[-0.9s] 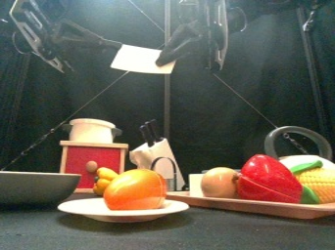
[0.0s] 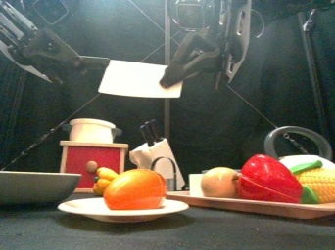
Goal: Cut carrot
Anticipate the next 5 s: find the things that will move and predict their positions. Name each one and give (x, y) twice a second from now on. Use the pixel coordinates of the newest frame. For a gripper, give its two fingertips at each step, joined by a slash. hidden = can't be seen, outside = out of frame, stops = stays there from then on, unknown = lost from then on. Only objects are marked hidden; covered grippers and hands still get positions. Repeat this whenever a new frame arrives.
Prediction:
toy cleaver with white blade and black handle: (135, 77) (138, 104) (140, 130) (136, 134) (134, 140) (133, 146) (132, 152) (131, 157) (129, 163) (127, 169) (129, 164)
left gripper: (82, 66)/(85, 64) (67, 91)/(74, 92) (52, 115)/(63, 120) (44, 120)/(56, 125) (41, 127)/(54, 131) (39, 133)/(52, 137) (37, 139)/(50, 144) (35, 145)/(48, 151) (32, 150)/(46, 155) (29, 155)/(44, 159) (31, 150)/(45, 154)
right gripper: (163, 86)/(166, 83) (172, 114)/(176, 110) (182, 141)/(185, 138) (180, 145)/(183, 141) (178, 150)/(182, 147) (178, 157)/(181, 153) (177, 162)/(181, 158) (177, 168)/(180, 163) (176, 176)/(179, 171) (176, 184)/(179, 179) (177, 179)/(180, 174)

